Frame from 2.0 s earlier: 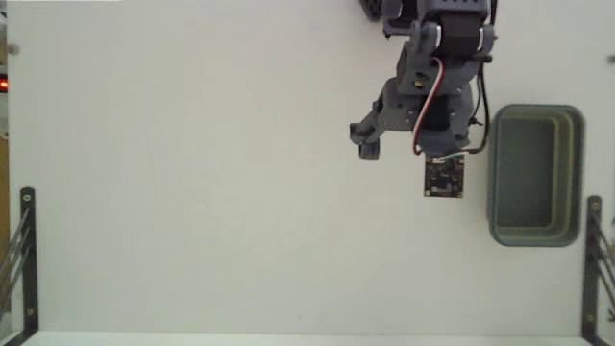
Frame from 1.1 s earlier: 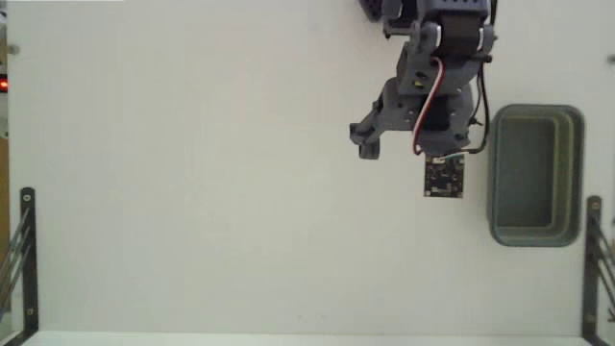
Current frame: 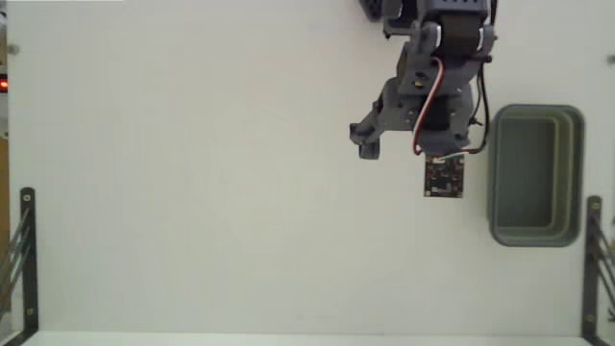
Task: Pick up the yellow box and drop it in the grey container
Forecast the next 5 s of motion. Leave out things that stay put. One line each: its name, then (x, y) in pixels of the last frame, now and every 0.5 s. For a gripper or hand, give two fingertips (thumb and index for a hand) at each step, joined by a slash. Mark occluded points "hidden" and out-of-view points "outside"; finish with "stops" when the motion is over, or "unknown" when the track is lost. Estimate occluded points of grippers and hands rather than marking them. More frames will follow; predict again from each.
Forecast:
human hand: outside outside outside outside (309, 163)/(259, 219) (305, 128)/(253, 186) (300, 93)/(247, 152) outside outside outside outside

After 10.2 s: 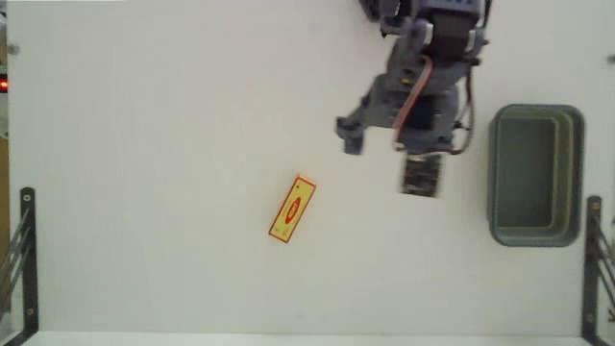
gripper: (404, 146)/(411, 69) (379, 142)/(399, 68) (360, 136)/(389, 66) (354, 134)/(386, 65) (343, 155)/(376, 84) (329, 186)/(363, 114) (316, 214)/(350, 141) (309, 229)/(343, 157) (307, 228)/(342, 156) (306, 228)/(341, 156) (301, 226)/(338, 155)

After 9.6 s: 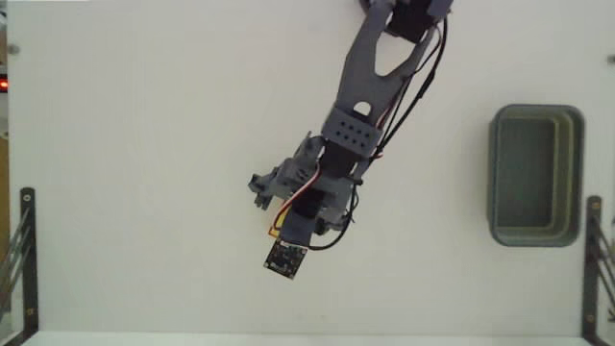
gripper: (299, 226)/(334, 159) (300, 225)/(334, 159) (299, 226)/(334, 159) (300, 225)/(334, 158) (300, 225)/(334, 159) (300, 225)/(332, 161) (299, 225)/(331, 164) (299, 225)/(329, 167) (299, 225)/(328, 170) stops

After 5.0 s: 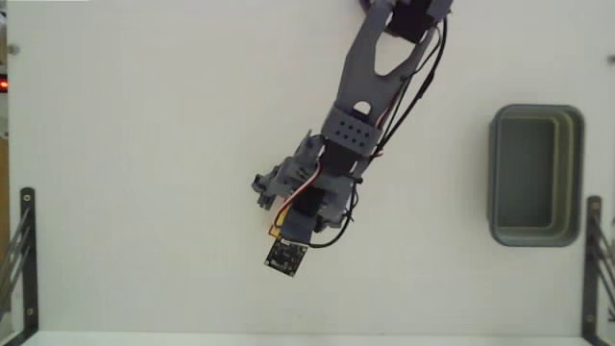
gripper: (299, 226)/(325, 174) (299, 226)/(325, 174) (298, 226)/(323, 178) (298, 226)/(322, 181) (298, 227)/(320, 185) (298, 227)/(318, 188) (298, 227)/(316, 192) (298, 227)/(314, 195) (298, 228)/(313, 199) (297, 228)/(311, 202) (297, 228)/(309, 205)

